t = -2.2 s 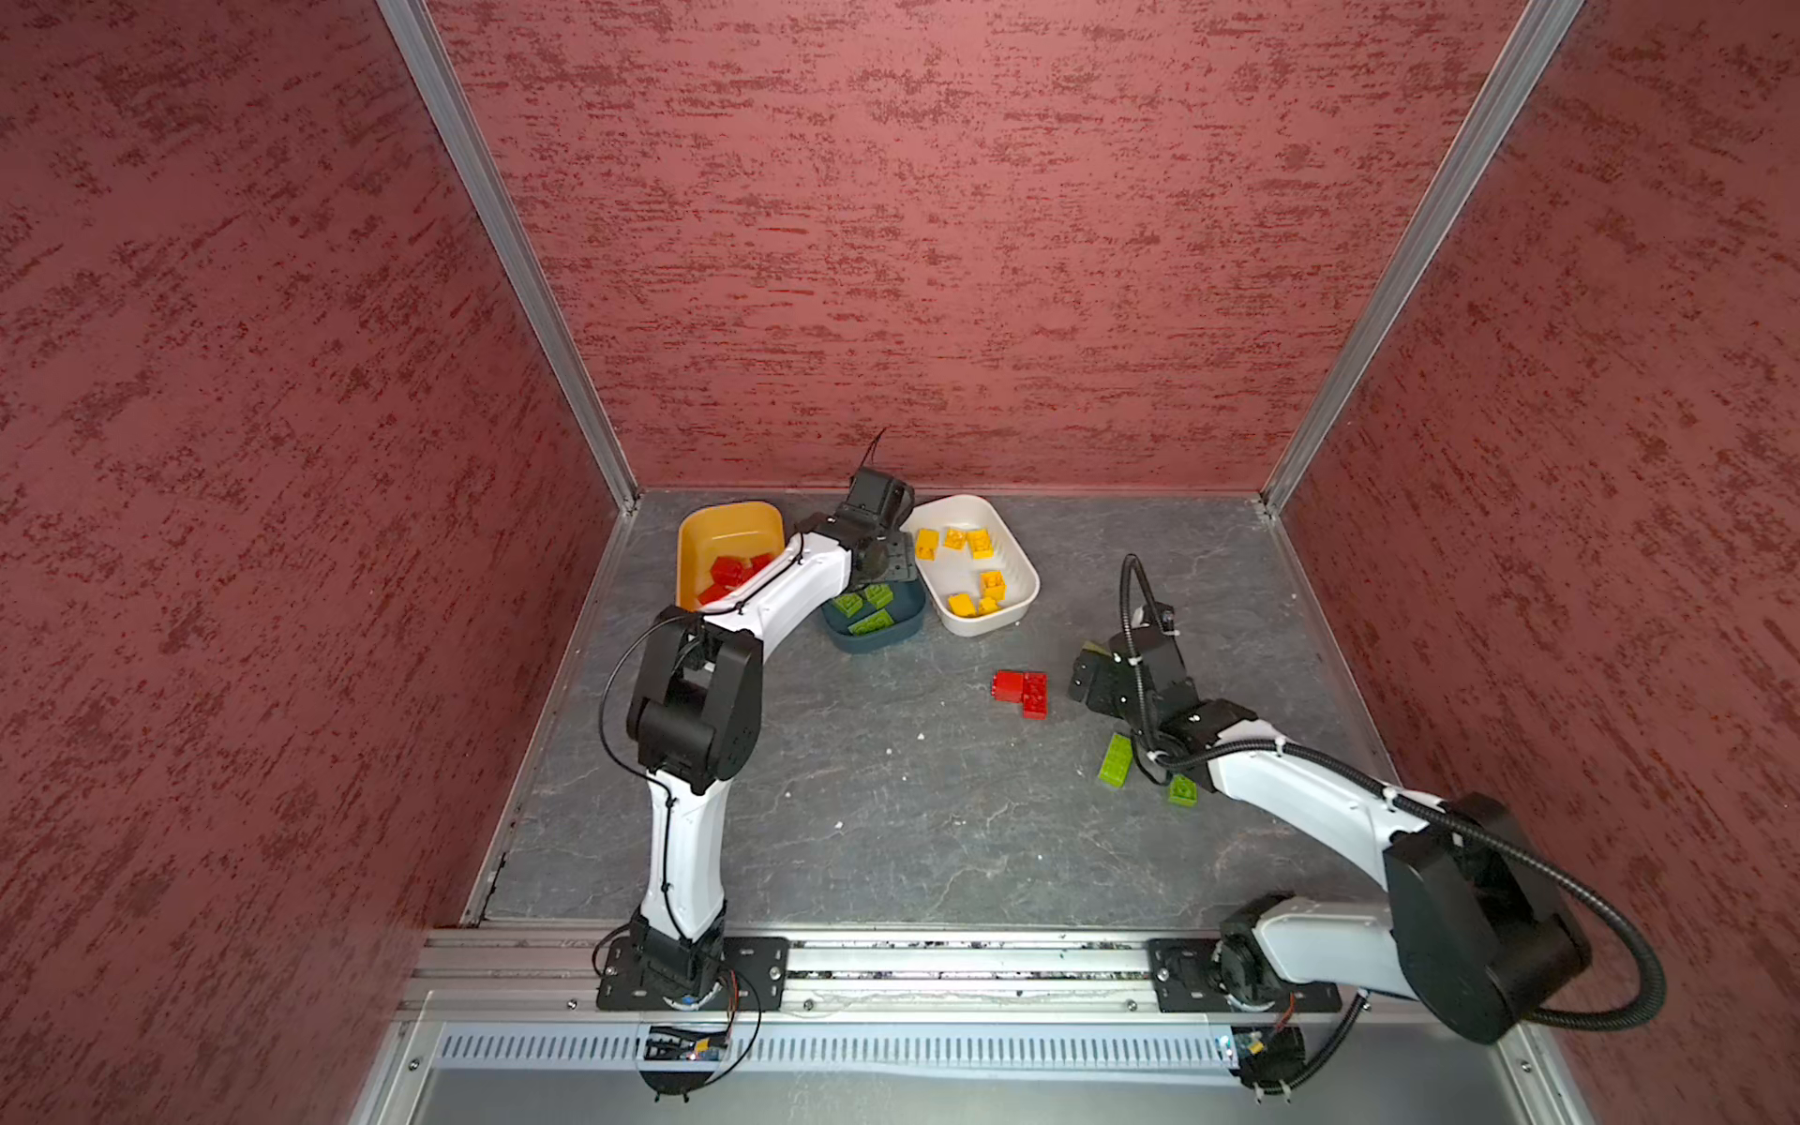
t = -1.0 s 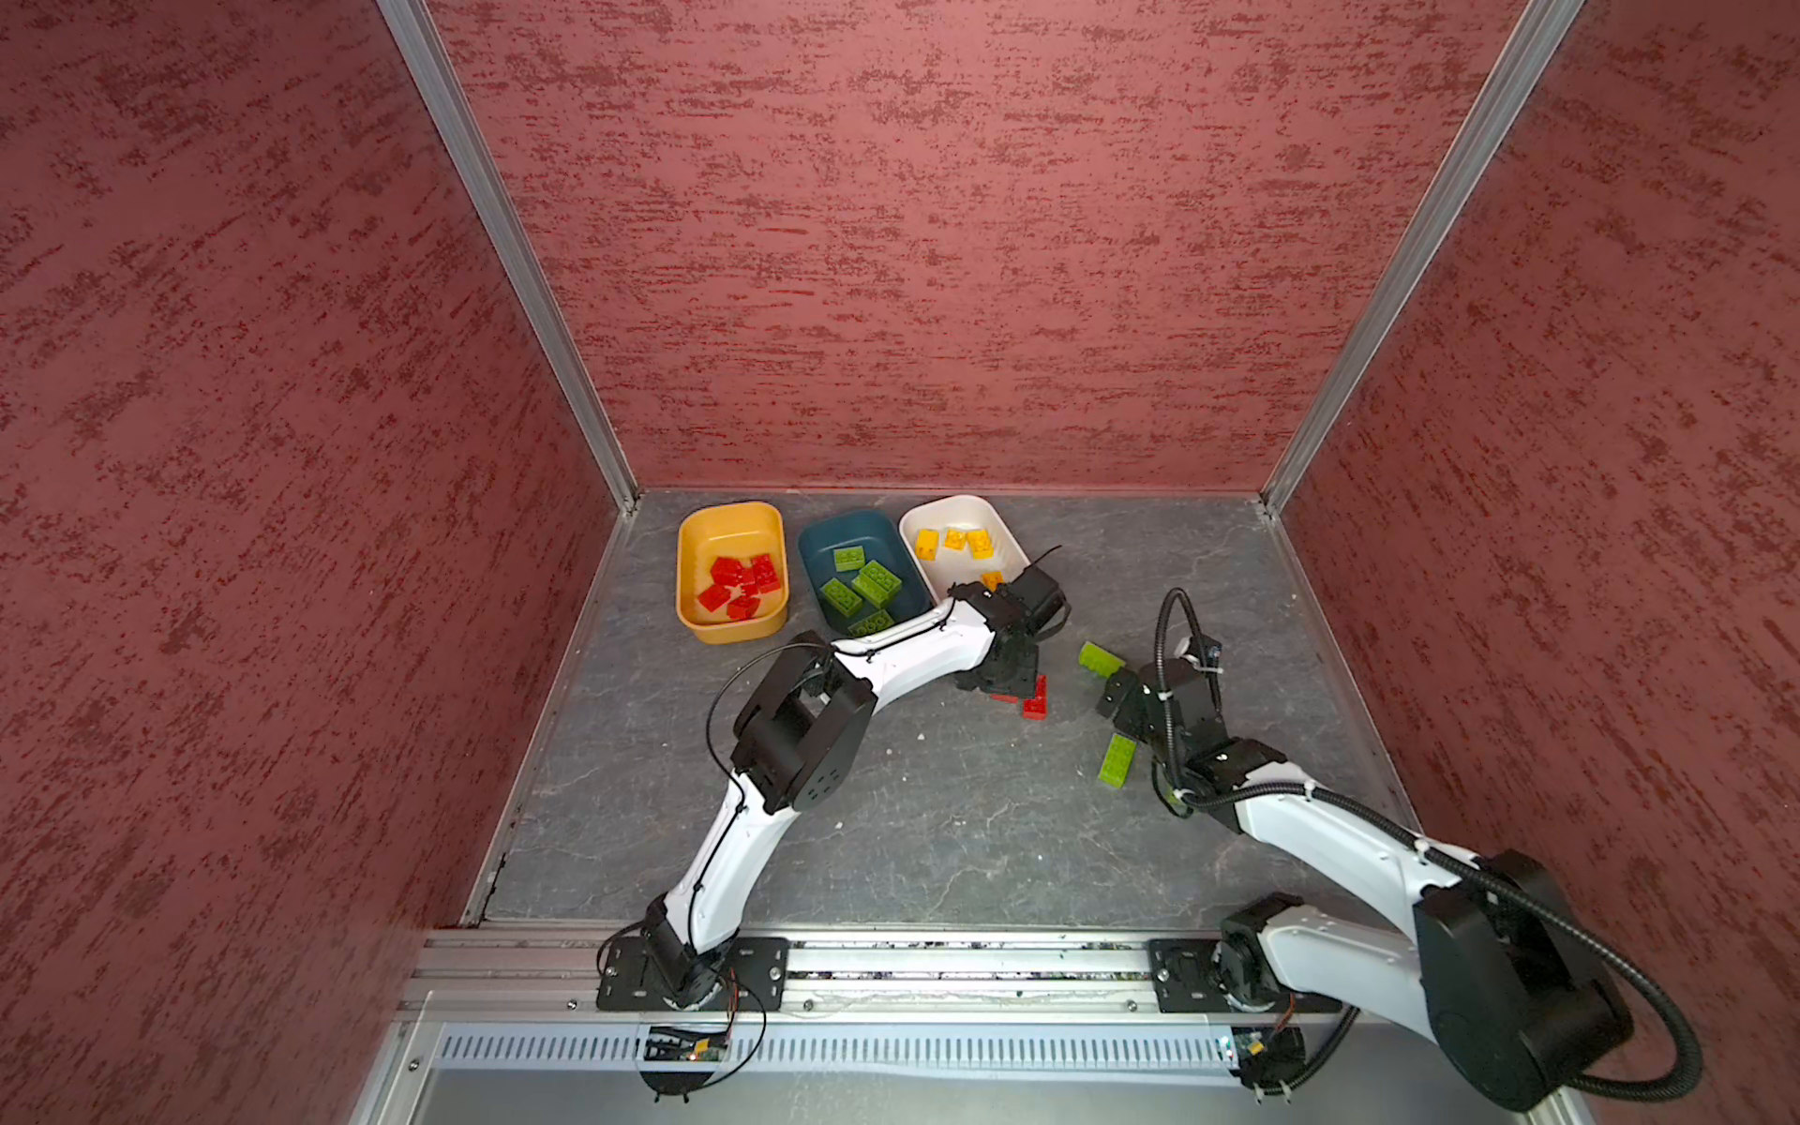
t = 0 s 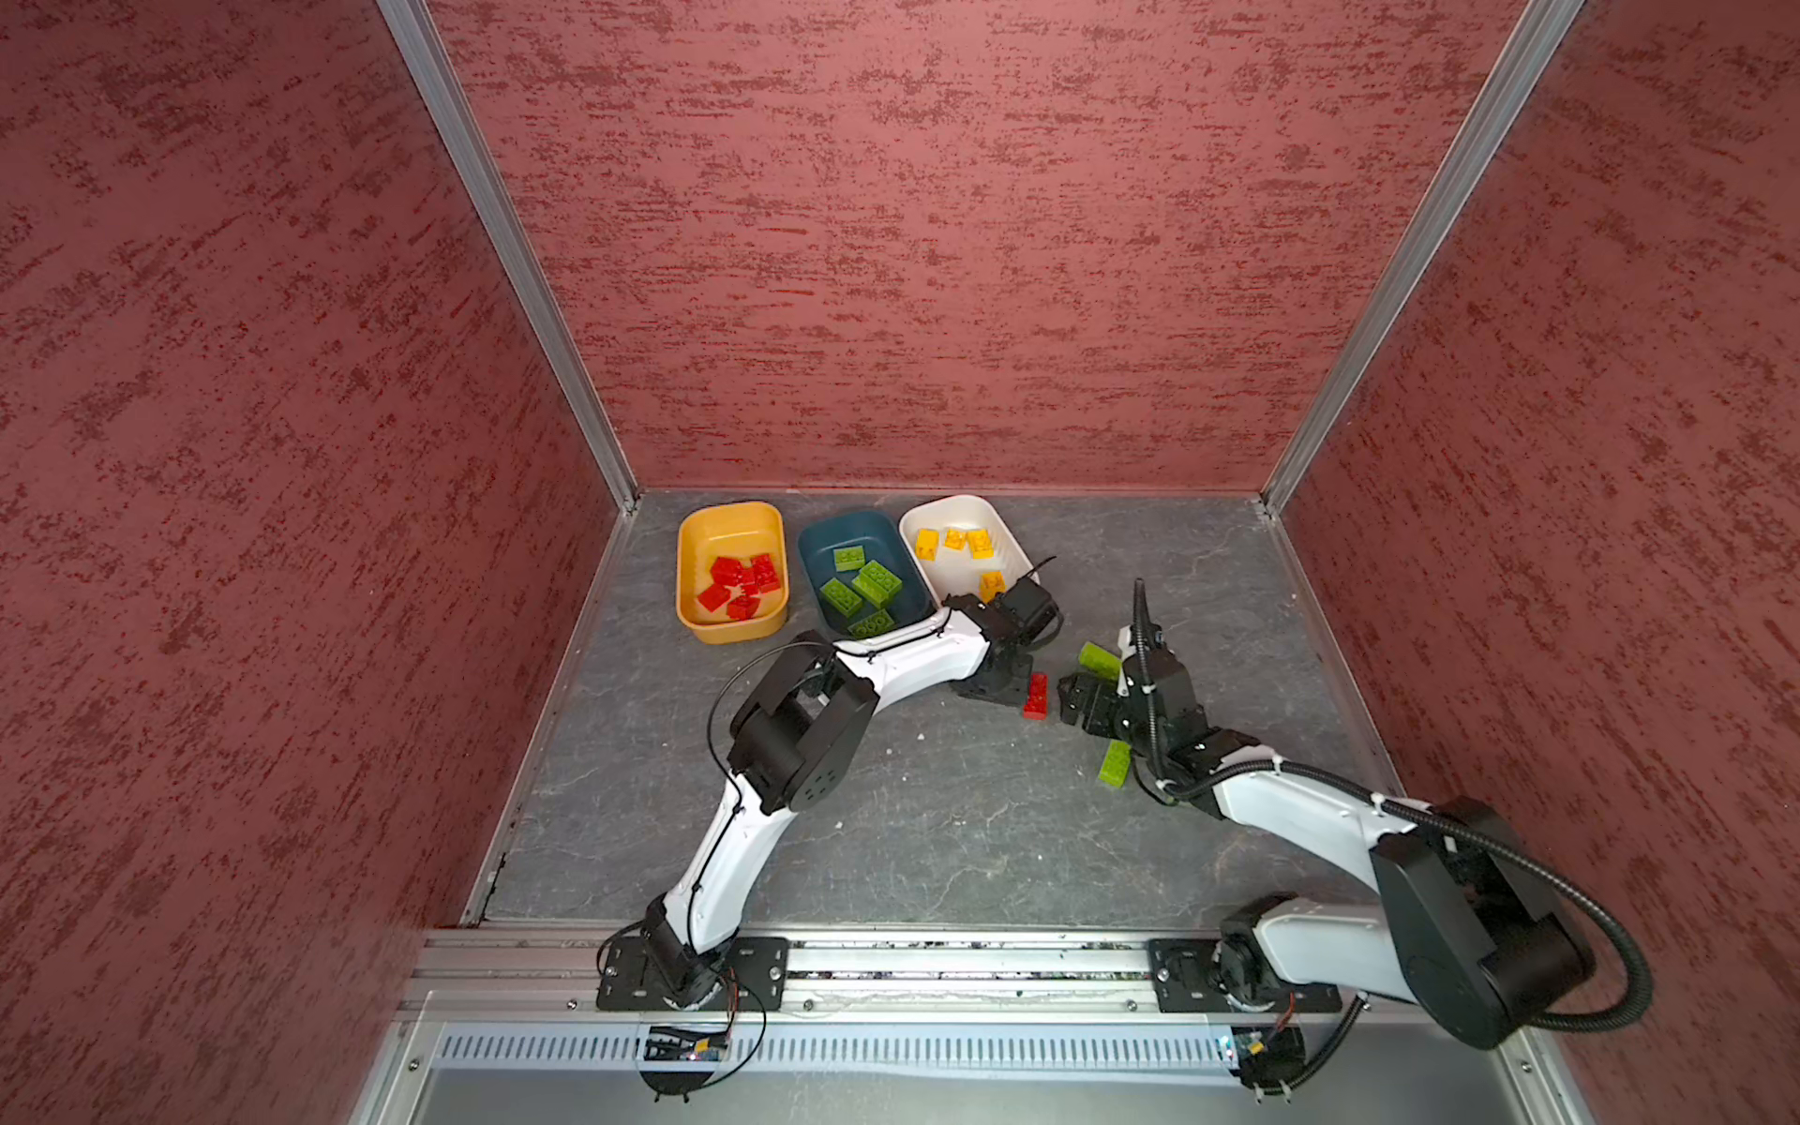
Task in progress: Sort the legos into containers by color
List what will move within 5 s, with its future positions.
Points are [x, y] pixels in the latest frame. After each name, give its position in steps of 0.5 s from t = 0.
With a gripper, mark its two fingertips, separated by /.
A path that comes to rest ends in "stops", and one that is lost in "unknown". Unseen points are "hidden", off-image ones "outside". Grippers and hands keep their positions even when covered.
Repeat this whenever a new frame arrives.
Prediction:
green lego brick: [1117, 759] [1117, 759] [1117, 759] [1117, 759] [1117, 759] hidden hidden hidden [962, 637] [894, 588] hidden
robot's left gripper: [982, 684]/[1009, 691] [908, 613]/[936, 615] [761, 582]/[789, 578] [701, 566]/[754, 551] [785, 555]/[851, 549] [818, 563]/[885, 566] [817, 559]/[884, 562] [811, 565]/[878, 569] [778, 578]/[847, 577] [749, 594]/[818, 582] [809, 608]/[877, 604]
robot's right gripper: [1058, 685]/[1116, 696] [1028, 689]/[1085, 692] [1022, 689]/[1082, 690] [1040, 680]/[1102, 686] [1100, 715]/[1155, 734] [1104, 776]/[1144, 789] [1102, 775]/[1125, 779] [1054, 734]/[1074, 733] [955, 658]/[972, 651] [873, 600]/[905, 587] [937, 617]/[991, 596]

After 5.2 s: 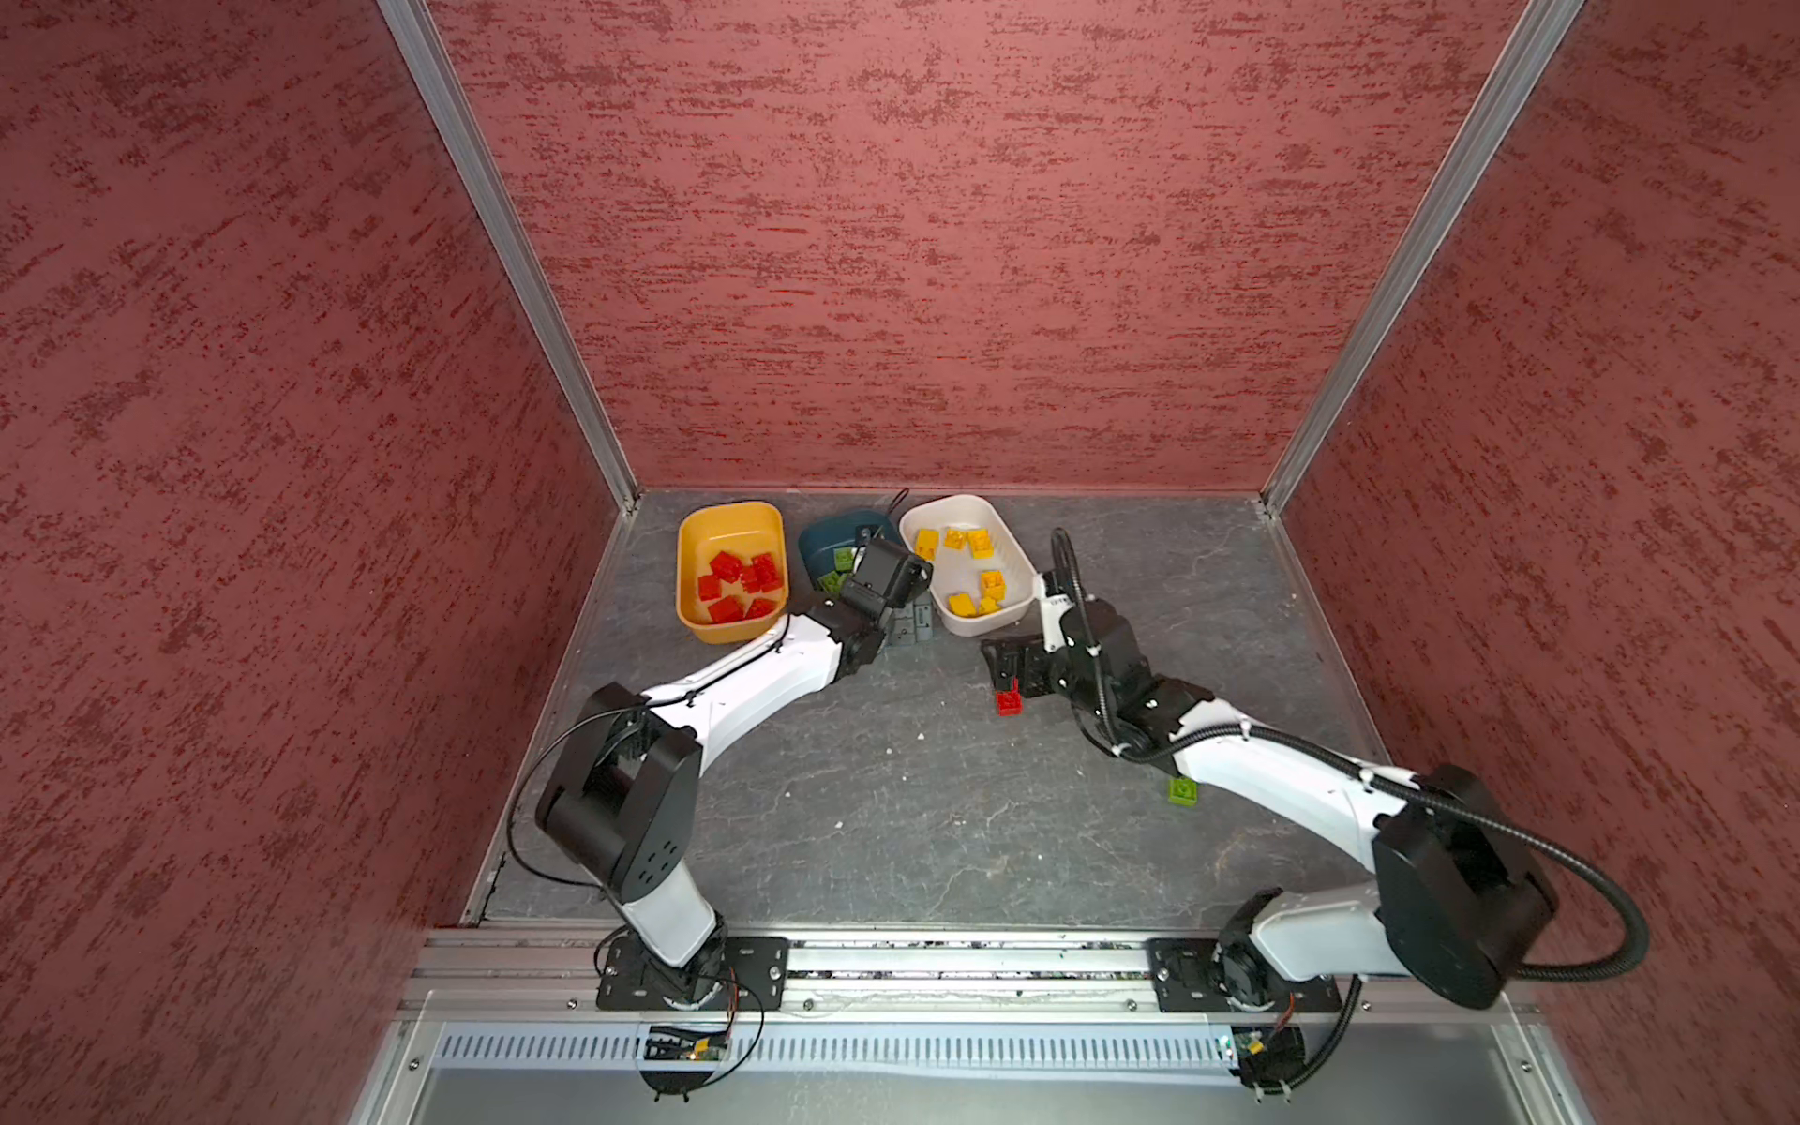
long red lego brick: [1007, 692] [1007, 692] [1007, 692] [1006, 692] [1004, 692] hidden hidden [740, 560] hidden hidden hidden
robot's left gripper: [849, 609]/[915, 610] [941, 635]/[1004, 648] [973, 671]/[1025, 686] [989, 682]/[1018, 691] [1001, 685]/[1020, 691] [944, 626]/[964, 629] [774, 560]/[795, 558] [715, 532]/[734, 528] [702, 539]/[762, 522] [724, 554]/[784, 534] [729, 567]/[788, 544]
robot's right gripper: [985, 643]/[1045, 633] [1104, 645]/[1161, 676] [1115, 665]/[1171, 700] [1099, 665]/[1156, 695] [1094, 663]/[1152, 692] [1087, 666]/[1151, 681] [1076, 663]/[1140, 666] [1074, 663]/[1138, 659] [1082, 674]/[1140, 660] [1085, 676]/[1131, 656] [1090, 671]/[1114, 659]

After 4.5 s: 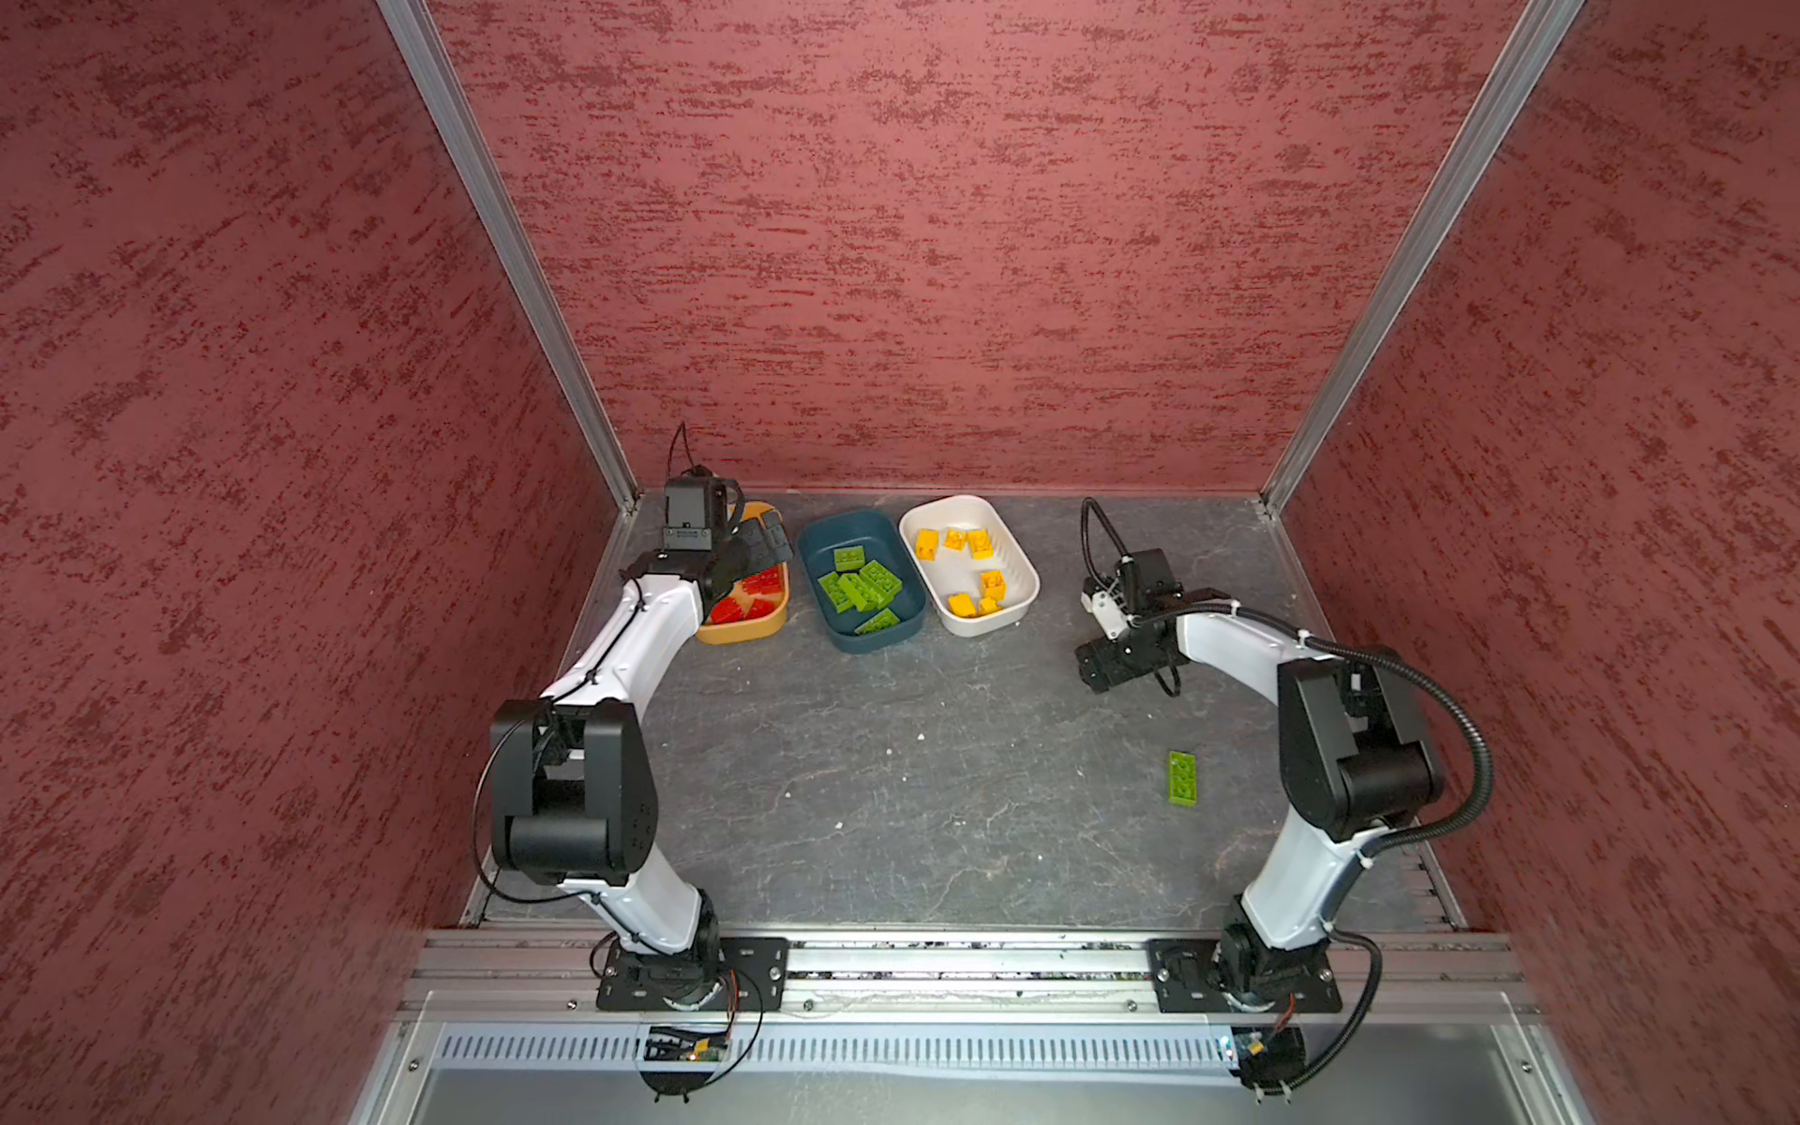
green lego brick: hidden hidden hidden [1040, 595] [941, 565] [882, 550] [866, 534] [863, 532] hidden hidden hidden
green lego brick: [1181, 776] [1181, 776] [1181, 776] [1181, 776] [1181, 776] [1181, 776] hidden [1181, 776] [1181, 776] [1171, 766] [1120, 714]
robot's left gripper: [724, 554]/[784, 534] [729, 567]/[788, 544] [740, 565]/[799, 543] [765, 541]/[826, 523] [757, 549]/[819, 530] [749, 557]/[811, 537] [748, 572]/[809, 552] [808, 567]/[871, 563] [857, 565]/[919, 577] stops
robot's right gripper: [1085, 676]/[1131, 656] [1090, 671]/[1114, 659] [1101, 674]/[1112, 668] [1039, 607]/[1051, 603] [919, 592]/[931, 588] [873, 552]/[885, 548] [863, 552]/[901, 535] [949, 594]/[1012, 572] [1137, 683]/[1203, 712] [1134, 754]/[1191, 785] [1147, 769]/[1174, 781]

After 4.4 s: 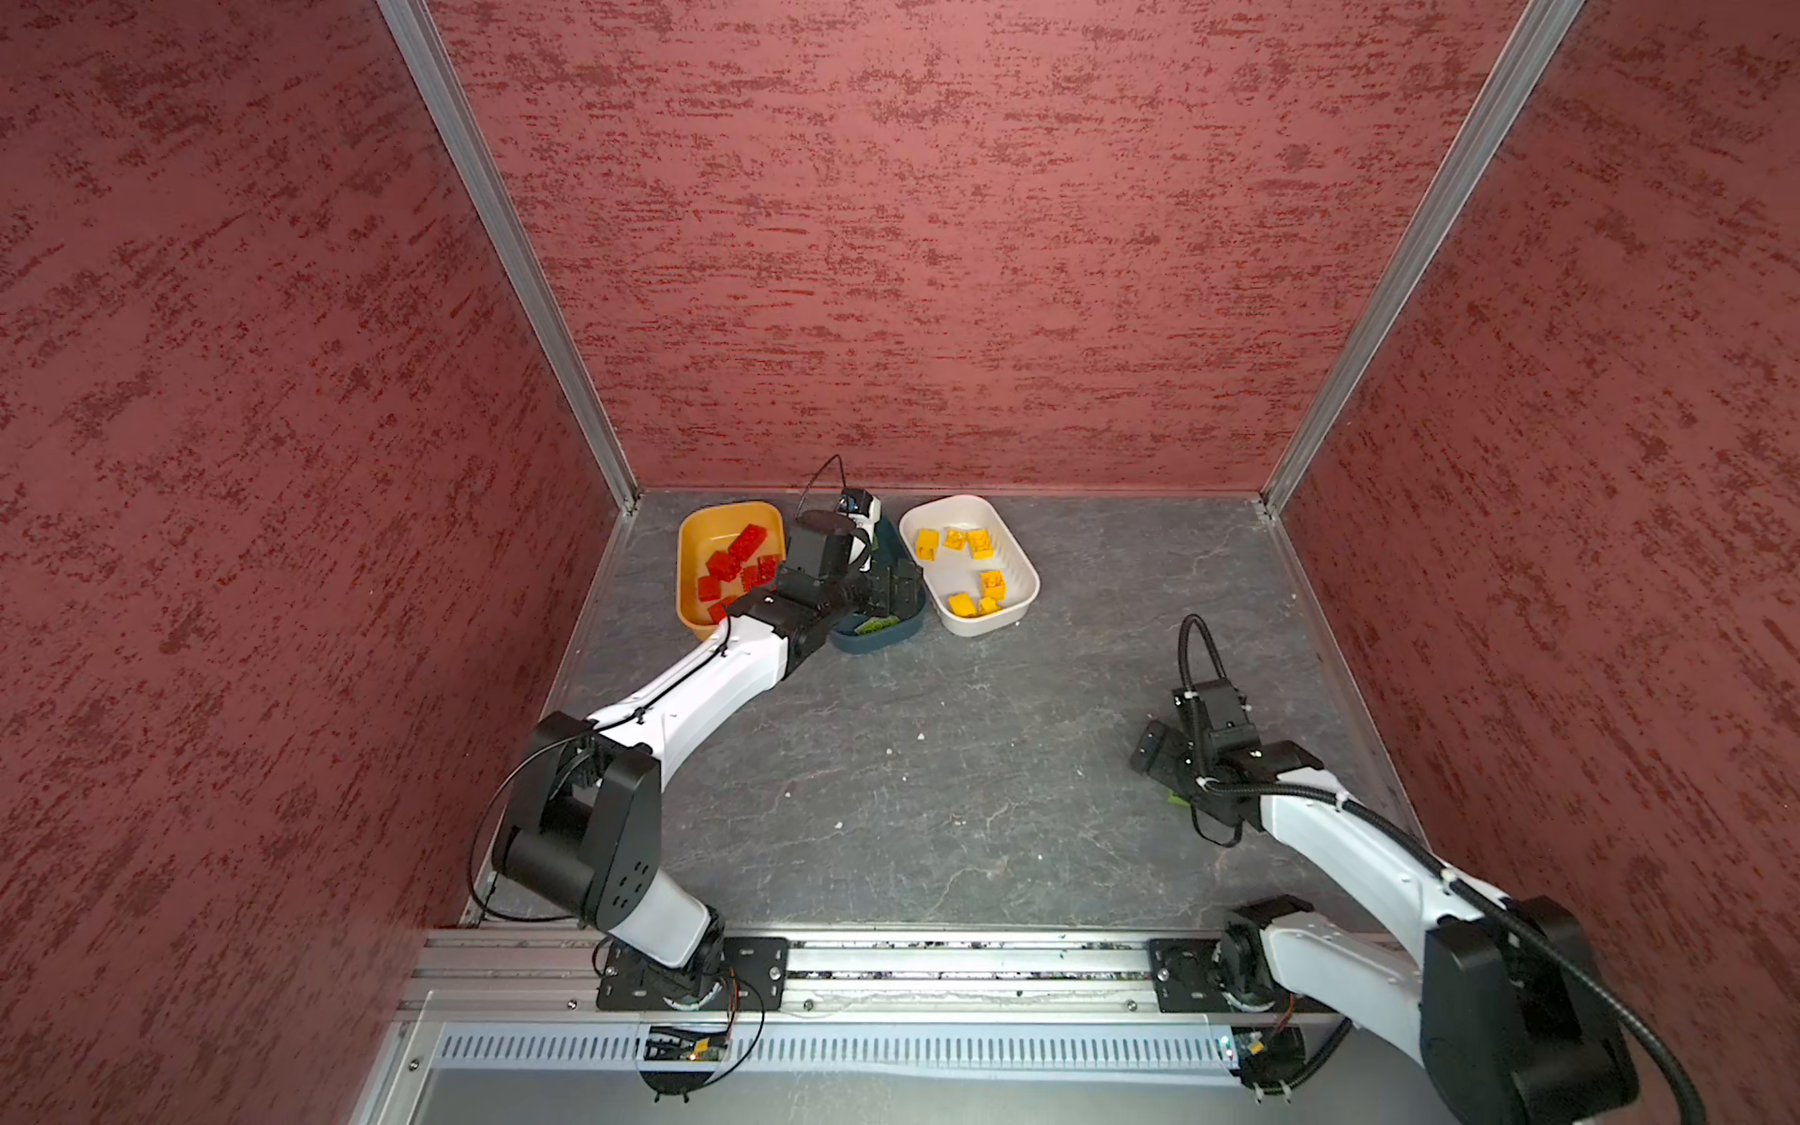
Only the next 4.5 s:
green lego brick: [1181, 776] [1130, 724] [1079, 672] [1015, 622] [903, 579] [894, 593] stops
robot's left gripper: [859, 562]/[920, 574] [858, 564]/[919, 576] [873, 564]/[932, 580] [847, 566]/[908, 577] [775, 574]/[839, 564] [727, 587]/[793, 567] [629, 672]/[691, 636] [681, 646]/[745, 630] stops
robot's right gripper: [1139, 753]/[1199, 787] [1144, 768]/[1174, 783] [1121, 732]/[1141, 739] [997, 624]/[1014, 623] [900, 591]/[916, 585] [900, 597]/[942, 578] [1118, 580]/[1187, 587] [1209, 648]/[1277, 670] [1177, 642]/[1242, 653] [1178, 627]/[1244, 637]

